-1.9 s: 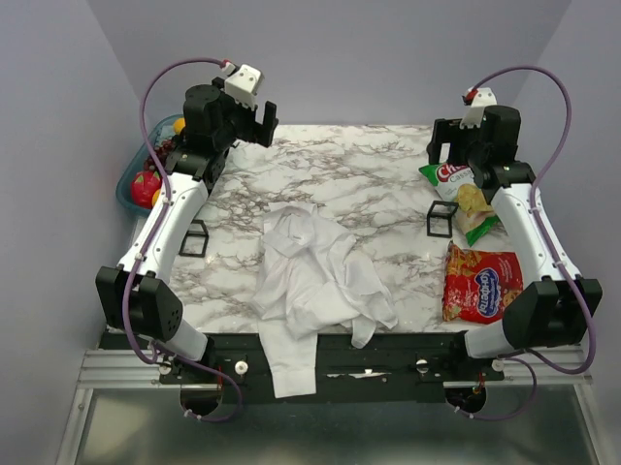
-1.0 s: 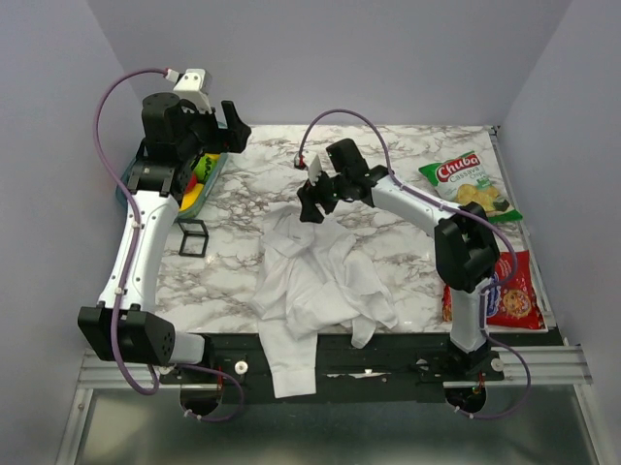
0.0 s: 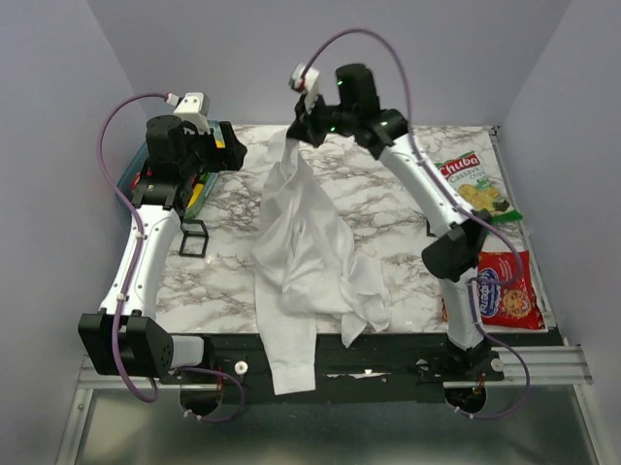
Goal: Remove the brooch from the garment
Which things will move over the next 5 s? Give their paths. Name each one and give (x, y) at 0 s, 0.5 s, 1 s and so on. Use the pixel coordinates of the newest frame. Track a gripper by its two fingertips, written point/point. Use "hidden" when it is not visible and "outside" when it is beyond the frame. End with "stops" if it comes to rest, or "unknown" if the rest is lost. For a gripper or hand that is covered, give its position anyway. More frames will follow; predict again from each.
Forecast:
white shirt: (309, 264) (336, 179) (356, 203) (360, 213) (367, 217) (365, 215) stops
robot's left gripper: (215, 146)/(245, 147) (214, 108)/(244, 109) (274, 167)/(294, 182) (317, 222)/(323, 245) (301, 206)/(312, 228) (270, 188)/(286, 209) (268, 188)/(285, 208) (271, 184)/(287, 203) (272, 170)/(292, 181) (279, 192)/(282, 193) (248, 233)/(248, 233)
robot's right gripper: (287, 134)/(287, 134) (371, 33)/(371, 33) (419, 162)/(419, 162) (425, 176)/(425, 176) (413, 206)/(428, 187) (402, 207)/(403, 186) (404, 222)/(401, 205) (406, 217)/(403, 204) (401, 191)/(401, 191) (400, 190)/(400, 190) (431, 183)/(431, 183)

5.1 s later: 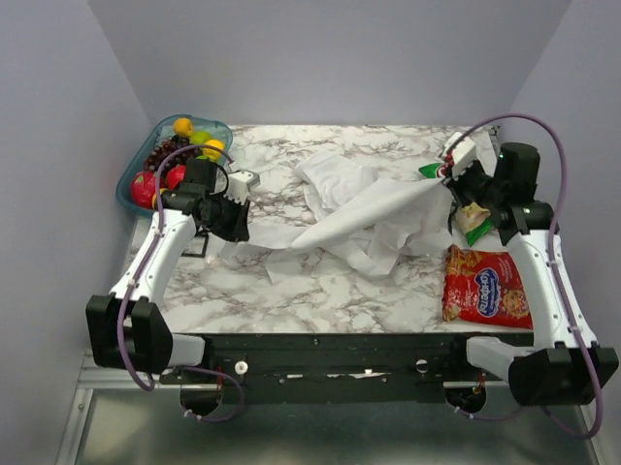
white shirt: (361, 217) (355, 233) (354, 234) (349, 219) (337, 166) (335, 209) (332, 214) (332, 214) (332, 214) (332, 213) (334, 192)
round gold brooch: hidden hidden hidden (361, 212) (345, 158) hidden hidden hidden hidden hidden hidden
robot's left gripper: (248, 237)/(249, 238) (268, 174)/(287, 179) (299, 174)/(312, 174) (292, 145)/(292, 145) (239, 114)/(239, 114) (238, 190)/(251, 198) (245, 196)/(260, 196) (251, 203)/(262, 201) (255, 204)/(264, 202) (267, 208)/(267, 208) (237, 152)/(237, 152)
robot's right gripper: (441, 180)/(441, 180) (429, 195)/(429, 195) (428, 190)/(428, 190) (440, 149)/(440, 149) (463, 105)/(463, 105) (448, 147)/(448, 147) (439, 177)/(439, 177) (438, 179)/(438, 179) (437, 178)/(437, 178) (437, 178)/(437, 178) (450, 120)/(450, 120)

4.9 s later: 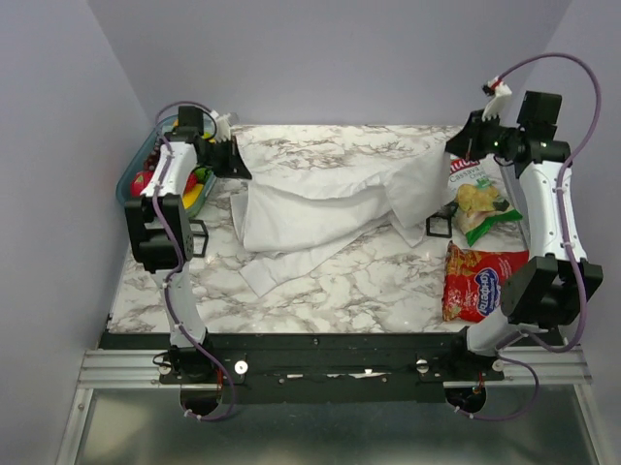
white shirt: (334, 208) (334, 147) (345, 139) (335, 204) (323, 250) (319, 235) (322, 164) (335, 142) (344, 183) (325, 236) (321, 246)
round gold brooch: hidden (364, 170) (383, 170) (370, 253) (357, 301) (352, 270) (352, 201) (362, 189) (378, 251) (370, 297) (355, 283)
round blue brooch: hidden (351, 173) (366, 175) (354, 261) (345, 311) (344, 283) (343, 211) (349, 195) (358, 260) (352, 310) (342, 293)
robot's left gripper: (251, 176)/(251, 176) (197, 57)/(197, 57) (157, 32)/(157, 32) (144, 74)/(144, 74) (216, 156)/(216, 156) (225, 152)/(225, 152) (219, 98)/(219, 98) (193, 55)/(193, 55) (135, 27)/(135, 27) (228, 134)/(228, 134) (230, 145)/(243, 149)
robot's right gripper: (444, 145)/(444, 145) (473, 52)/(473, 52) (537, 37)/(537, 37) (550, 94)/(550, 94) (429, 151)/(429, 151) (402, 138)/(402, 138) (431, 88)/(431, 88) (471, 75)/(471, 75) (576, 55)/(576, 55) (431, 114)/(431, 114) (402, 138)/(416, 130)

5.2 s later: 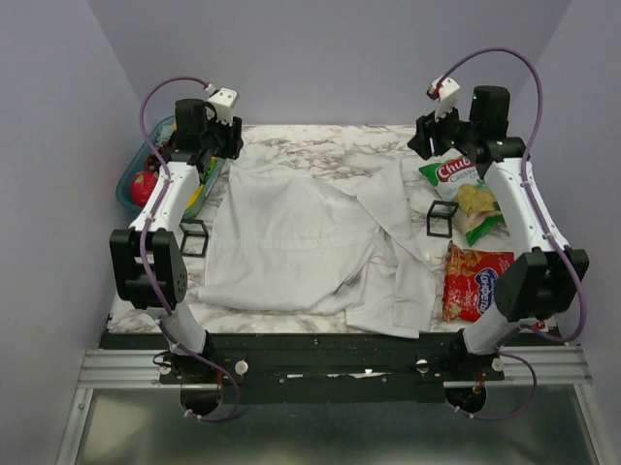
round gold brooch: (349, 278) (349, 278) (349, 278) (350, 277) (351, 276) (351, 275) (353, 275) (361, 271) (361, 271) (361, 272) hidden
round blue brooch: (339, 288) (339, 288) (339, 288) (338, 287) (338, 286) (338, 286) (340, 285) (349, 279) stops
robot's left gripper: (229, 140)/(243, 144) (250, 222)/(261, 226) (250, 219)/(261, 224) (250, 213)/(261, 218) (253, 208)/(263, 213) (251, 230)/(260, 236) (242, 239)/(251, 244) (243, 235)/(253, 240) (273, 241)/(279, 247) (255, 286)/(259, 292) (254, 285)/(260, 291)
robot's right gripper: (407, 145)/(422, 134) (416, 245)/(427, 233) (415, 261)/(422, 249) (392, 103)/(392, 103) (357, 147)/(376, 131) (392, 261)/(394, 240) (394, 276)/(391, 264) (419, 273)/(419, 259) (378, 267)/(374, 251) (366, 278)/(357, 262) (357, 272)/(351, 261)

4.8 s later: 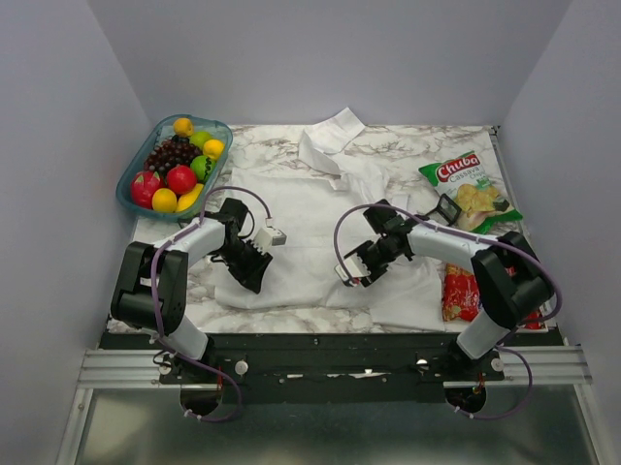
robot's left gripper: (254, 285)/(259, 291) (256, 279)/(261, 285) (259, 266)/(265, 273) (261, 263)/(266, 269) (261, 264)/(267, 270) (262, 264)/(268, 270) (263, 262)/(269, 268) (265, 259)/(271, 265) stops
robot's right gripper: (360, 276)/(352, 264) (352, 262)/(348, 254) (357, 269)/(350, 257) (361, 274)/(353, 260) (363, 275)/(352, 258) (365, 278)/(356, 265) (355, 257)/(352, 248) (355, 260)/(350, 247) (354, 276)/(348, 260) (353, 264)/(350, 250) (355, 267)/(352, 251)

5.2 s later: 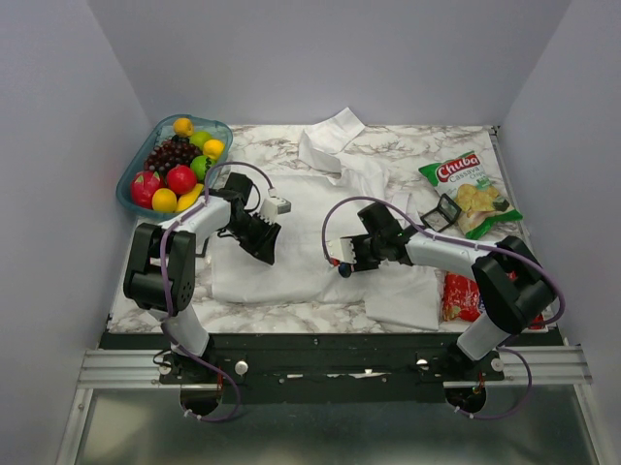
round blue brooch: (344, 269) (344, 269) (344, 267) (343, 263) (343, 263) (343, 257) (342, 262) stops
robot's left gripper: (268, 257)/(274, 263) (268, 258)/(274, 263) (268, 258)/(274, 264) (271, 256)/(277, 261) (276, 253)/(282, 257) (313, 232)/(318, 237) (337, 235)/(340, 239) (347, 237)/(348, 239) (344, 239)/(346, 242) stops
robot's right gripper: (356, 263)/(353, 249) (355, 267)/(351, 252) (353, 259)/(351, 247) (350, 248)/(349, 241) (351, 244)/(351, 244) (351, 234)/(351, 234) (352, 239)/(352, 239) (351, 242)/(351, 242) (350, 243)/(350, 243) (348, 238)/(348, 238) (345, 236)/(345, 236)

